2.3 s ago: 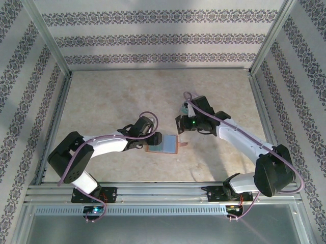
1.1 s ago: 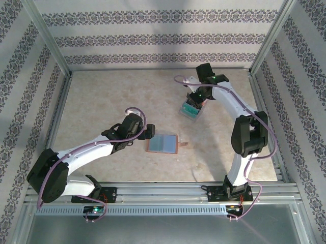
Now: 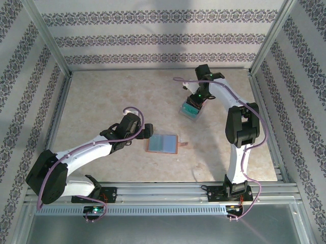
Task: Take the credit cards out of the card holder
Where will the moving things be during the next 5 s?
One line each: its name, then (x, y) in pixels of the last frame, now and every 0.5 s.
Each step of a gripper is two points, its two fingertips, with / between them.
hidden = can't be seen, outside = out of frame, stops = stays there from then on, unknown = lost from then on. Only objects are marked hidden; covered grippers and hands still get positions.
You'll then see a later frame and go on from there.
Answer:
robot's left gripper: (132, 127)/(149, 128) (132, 127)/(149, 127) (131, 127)/(148, 127) (119, 130)/(136, 126) (109, 135)/(123, 127) (107, 134)/(122, 125) stops
robot's right gripper: (195, 103)/(195, 102) (194, 103)/(197, 101) (194, 98)/(199, 95) (177, 121)/(187, 118) (150, 144)/(159, 140) (148, 147)/(158, 142) (150, 147)/(160, 143) (154, 145)/(158, 143) (160, 144)/(165, 143) (168, 143)/(173, 141) (176, 142)/(181, 141)

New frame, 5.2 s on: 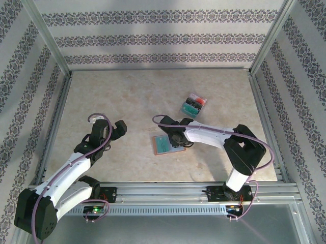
robot's left gripper: (106, 132)/(122, 124) (113, 127)/(130, 123) (134, 132)/(149, 133) (151, 141)/(157, 141) stops
robot's right gripper: (178, 142)/(184, 140) (184, 144)/(189, 143) (190, 137)/(196, 138) (176, 139)/(180, 140) (164, 140)/(168, 140) (163, 143)/(168, 143) (164, 144)/(169, 144) (163, 144)/(168, 144) (162, 143)/(166, 144) (160, 142)/(164, 143) (161, 141)/(164, 142)

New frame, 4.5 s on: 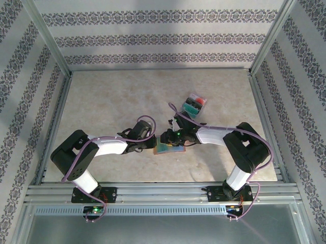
robot's left gripper: (154, 142)/(156, 142) (154, 141)/(155, 141) (153, 139)/(154, 139) (152, 138)/(154, 138) (152, 138)/(153, 138) (151, 137)/(152, 137) (149, 136)/(153, 135) (154, 136)/(158, 136) stops
robot's right gripper: (160, 142)/(164, 143) (161, 141)/(164, 142) (161, 139)/(163, 140) (163, 139)/(165, 140) (164, 139)/(165, 140) (165, 140)/(166, 140) (165, 140)/(166, 140) (166, 141)/(166, 141) (166, 141)/(167, 141) (166, 141)/(167, 141) (169, 141)/(169, 141)

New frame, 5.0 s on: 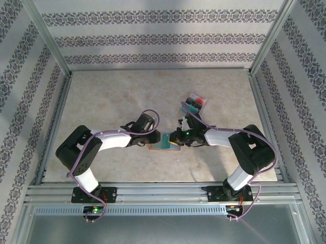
teal credit card: (166, 141) (174, 139) (184, 121) (191, 114) (191, 111) stops
robot's left gripper: (156, 138)/(159, 138) (155, 137)/(159, 137) (153, 134)/(158, 135) (149, 129)/(160, 130) (143, 127)/(159, 128) (140, 126)/(157, 127) (139, 126)/(155, 127) (138, 126)/(155, 127) (138, 127)/(154, 127) stops
robot's right gripper: (169, 141)/(169, 141) (175, 138)/(175, 138) (187, 120)/(187, 120) (193, 111)/(193, 111) (194, 105)/(194, 105) (193, 105)/(193, 105) (193, 106)/(193, 106) (193, 107)/(193, 107) (192, 108)/(193, 107) (191, 110)/(192, 109) (189, 109)/(194, 105)

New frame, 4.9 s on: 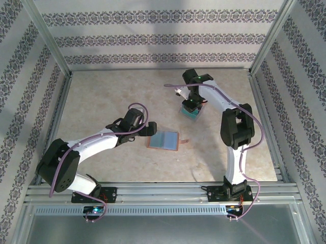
robot's left gripper: (137, 127)/(154, 127) (126, 127)/(142, 124) (116, 129)/(132, 123) (112, 133)/(127, 125) (111, 133)/(126, 126) (111, 134)/(126, 127) (111, 135)/(126, 127) (111, 135)/(126, 127) (111, 134)/(126, 127) (111, 134)/(126, 126) (111, 130)/(126, 123)
robot's right gripper: (190, 109)/(193, 106) (180, 118)/(189, 114) (161, 139)/(172, 134) (150, 140)/(161, 136) (150, 143)/(161, 138) (150, 144)/(160, 140) (150, 144)/(159, 140) (151, 144)/(161, 140) (152, 144)/(161, 141) (155, 143)/(159, 142) (161, 140)/(165, 138)

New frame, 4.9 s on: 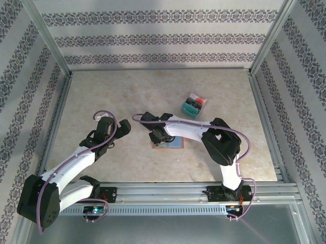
pink card holder with clear sleeves: (168, 139) (170, 139) stops
teal credit card: (160, 139) (163, 138) (165, 138) stops
robot's left gripper: (111, 131)/(126, 124) (110, 130)/(126, 123) (116, 128)/(132, 123) (136, 128)/(150, 128) (150, 135)/(157, 135) (149, 135)/(156, 135) (149, 135)/(156, 135) (151, 135)/(156, 135) (153, 134)/(158, 134) (156, 135)/(159, 135) (158, 137)/(160, 137)
robot's right gripper: (159, 141)/(164, 139) (167, 140)/(173, 137) (179, 137)/(186, 136) (184, 136)/(191, 135) (174, 132)/(181, 132) (164, 137)/(170, 137) (164, 138)/(171, 138) (165, 139)/(171, 139) (166, 139)/(173, 139) (166, 140)/(174, 140) (164, 139)/(170, 140)

